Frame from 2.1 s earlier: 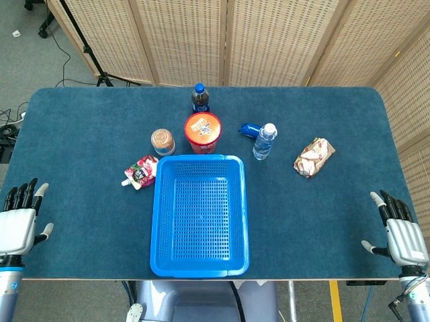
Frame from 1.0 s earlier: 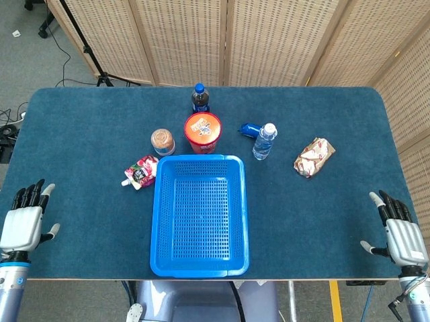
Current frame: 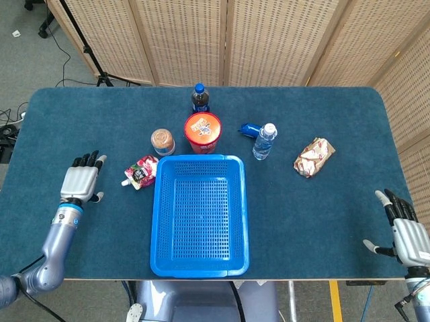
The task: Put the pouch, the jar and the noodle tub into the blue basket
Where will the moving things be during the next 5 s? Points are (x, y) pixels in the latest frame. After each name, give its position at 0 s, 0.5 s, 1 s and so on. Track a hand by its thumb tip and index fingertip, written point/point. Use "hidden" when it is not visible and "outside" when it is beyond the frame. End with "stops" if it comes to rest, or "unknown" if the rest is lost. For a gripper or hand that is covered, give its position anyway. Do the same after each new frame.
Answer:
pink and white spouted pouch: (142, 172) (142, 172) (142, 172) (142, 172) (137, 166) (123, 153) (151, 160) (181, 194) (187, 204) stops
left robot hand: (102, 193)/(105, 156) (124, 188)/(127, 153) (140, 189)/(145, 155) (148, 187)/(153, 158) (143, 180)/(147, 154) (123, 166)/(125, 139) (147, 173)/(155, 145) (176, 199)/(188, 171) (168, 196)/(180, 161) (144, 175)/(154, 139) (135, 157)/(142, 122)
right robot hand: (364, 241)/(376, 192) (365, 240)/(378, 191) (364, 241)/(376, 191) (363, 241)/(376, 192) (365, 241)/(378, 191) (366, 241)/(380, 191) (368, 240)/(383, 191) (372, 239)/(390, 189) (373, 239)/(391, 189) (371, 239)/(388, 190) (370, 239)/(386, 191)

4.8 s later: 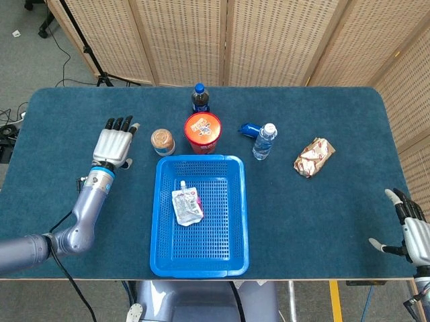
clear jar with brown contents: (163, 142) (163, 142) (163, 142) (162, 140) (158, 135) (162, 143) (178, 171) (185, 179) stops
left robot hand: (131, 160)/(138, 124) (141, 154)/(148, 119) (152, 152)/(160, 118) (155, 151)/(163, 121) (152, 147)/(159, 118) (155, 155)/(163, 125) (168, 184)/(180, 153) (169, 195)/(183, 159) (159, 183)/(171, 144) (163, 161)/(174, 122) (180, 146)/(193, 109)

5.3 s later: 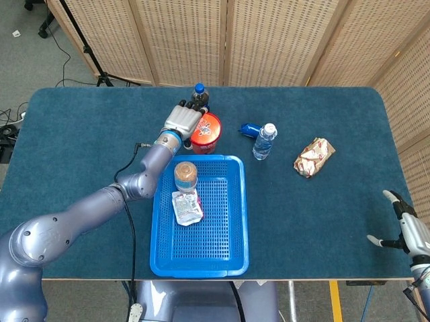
red noodle tub: (203, 133) (204, 132) (205, 132) (206, 131) (206, 131) (204, 132) (206, 122) (217, 120) (204, 143) (200, 185) (214, 229)
left robot hand: (192, 146)/(206, 109) (194, 148)/(210, 111) (196, 146)/(212, 110) (197, 142)/(213, 109) (197, 140)/(212, 104) (196, 144)/(211, 105) (198, 138)/(211, 97) (208, 137)/(223, 93) (190, 163)/(213, 115) (179, 195)/(207, 150) (165, 213)/(187, 173)

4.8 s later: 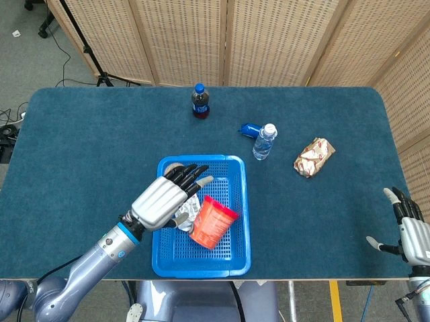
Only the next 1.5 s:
red noodle tub: (213, 222) (214, 239) stops
left robot hand: (187, 215)/(212, 178) (132, 211)/(148, 166) (66, 217)/(67, 172) (51, 227)/(44, 184)
right robot hand: (368, 237)/(384, 189) (363, 241)/(378, 192) (366, 241)/(382, 191) (361, 240)/(375, 191)

